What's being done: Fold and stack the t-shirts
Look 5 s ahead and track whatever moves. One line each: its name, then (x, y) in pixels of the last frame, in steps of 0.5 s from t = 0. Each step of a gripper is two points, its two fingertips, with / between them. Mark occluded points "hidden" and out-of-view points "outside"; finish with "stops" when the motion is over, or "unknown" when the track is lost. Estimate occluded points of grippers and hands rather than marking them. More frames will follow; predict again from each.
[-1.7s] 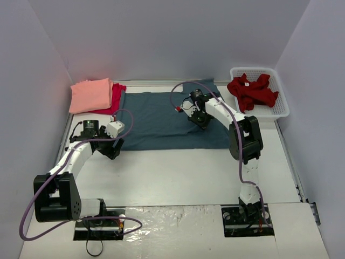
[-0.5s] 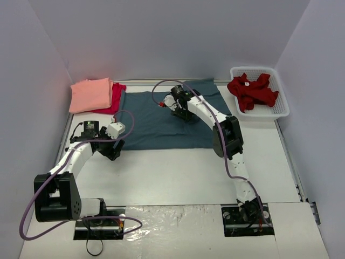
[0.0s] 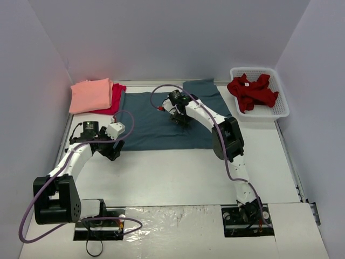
robot's left gripper: (108, 146)/(119, 155) (109, 147)/(120, 155) (110, 146)/(118, 156) (112, 145)/(116, 153) (113, 149)/(115, 154) (113, 150)/(115, 152) (113, 150)/(114, 151) (113, 150)/(114, 151) (113, 150)/(114, 151) (112, 150)/(113, 151) (108, 150)/(109, 151)
robot's right gripper: (188, 125)/(192, 115) (201, 126)/(207, 115) (219, 137)/(227, 126) (222, 141)/(231, 131) (225, 142)/(235, 132) (227, 153)/(235, 143) (229, 154)/(237, 145) (229, 154)/(235, 147) (233, 150)/(234, 149) (234, 151)/(235, 150) (238, 149)/(239, 148)

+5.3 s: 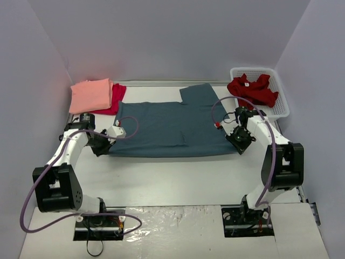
blue-gray t-shirt: (175, 126) (176, 133) (176, 139) (177, 142) (177, 147) (177, 150) stops
robot's left gripper: (107, 153)/(107, 154) (105, 161)/(105, 162) (104, 167)/(104, 168) (104, 172)/(104, 173) (103, 175)/(104, 176) (102, 177)/(103, 181) (105, 154)/(108, 160) (114, 122)/(118, 125) (116, 123)/(121, 124) (114, 120)/(120, 121) (116, 120)/(120, 121)
robot's right gripper: (240, 154)/(241, 153) (243, 158)/(244, 157) (245, 163)/(246, 162) (246, 168)/(247, 167) (247, 169)/(248, 168) (249, 171)/(252, 166) (247, 158)/(253, 150) (231, 135)/(237, 128) (224, 128)/(230, 123) (221, 129)/(226, 125) (220, 130)/(224, 126)

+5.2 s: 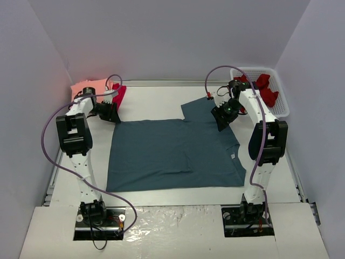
robot's right gripper: (219, 131)/(224, 126) (219, 132)/(224, 127) (219, 130)/(223, 125) (210, 110)/(218, 105) (205, 104)/(216, 99) (202, 101)/(216, 98) (202, 101)/(215, 99) (203, 100)/(212, 99) (205, 100)/(211, 99) (207, 99)/(211, 99) (210, 99)/(211, 99)

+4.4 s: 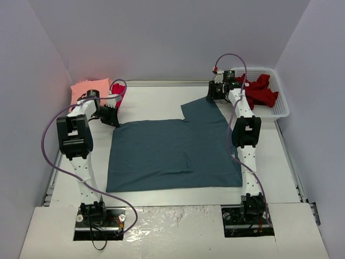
blue-gray t-shirt: (177, 150) (177, 150) (177, 150) (177, 150) (177, 149) (177, 149) (177, 150) (177, 150) (177, 153) (176, 156) (176, 160)
robot's left gripper: (119, 126)/(120, 127) (120, 126)/(121, 127) (122, 126)/(123, 127) (119, 123)/(120, 123) (120, 122)/(120, 122) (119, 123)/(120, 123) (116, 121)/(116, 122) (113, 126)/(114, 126) (112, 129)/(113, 130) (112, 132)/(112, 133) (112, 137)/(113, 138)
robot's right gripper: (207, 99)/(211, 99) (209, 99)/(211, 99) (210, 99)/(211, 99) (212, 97)/(213, 96) (214, 95)/(215, 95) (217, 94)/(218, 94) (220, 96)/(221, 96) (225, 97)/(226, 96) (229, 105)/(230, 105) (233, 111)/(234, 111) (234, 121)/(235, 120)

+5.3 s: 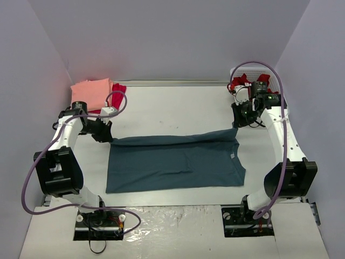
robot's left gripper: (112, 140)/(113, 141) (112, 143)/(113, 144) (112, 148)/(113, 149) (112, 150)/(112, 151) (112, 156)/(113, 157) (112, 159)/(113, 161) (113, 157)/(114, 159) (114, 156)/(116, 158) stops
robot's right gripper: (235, 126)/(236, 126) (236, 130)/(237, 130) (236, 137)/(237, 137) (236, 147)/(237, 146) (235, 152)/(236, 151) (233, 157)/(236, 155) (231, 153)/(236, 150) (212, 153)/(215, 151) (208, 151)/(211, 149) (209, 151)/(210, 150) (208, 150)/(208, 150)

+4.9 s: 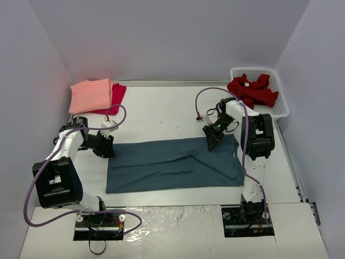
blue-gray t-shirt: (175, 164) (175, 164) (175, 164) (175, 164) (175, 164) (175, 164) (175, 164) (175, 164) (175, 164) (174, 161) (169, 153)
robot's left gripper: (113, 154)/(115, 156) (113, 154)/(115, 156) (113, 154)/(115, 156) (113, 155)/(115, 156) (113, 155)/(115, 156) (113, 155)/(115, 156) (113, 155)/(115, 157) (112, 155)/(115, 157) (112, 156)/(114, 158) (109, 152)/(115, 157) (104, 142)/(116, 152)
robot's right gripper: (208, 151)/(209, 150) (206, 152)/(206, 151) (206, 156)/(206, 156) (201, 162)/(202, 161) (197, 166)/(197, 166) (196, 169)/(197, 168) (198, 169)/(199, 167) (215, 163)/(216, 162) (222, 166)/(223, 165) (219, 157)/(220, 156) (210, 135)/(210, 135)

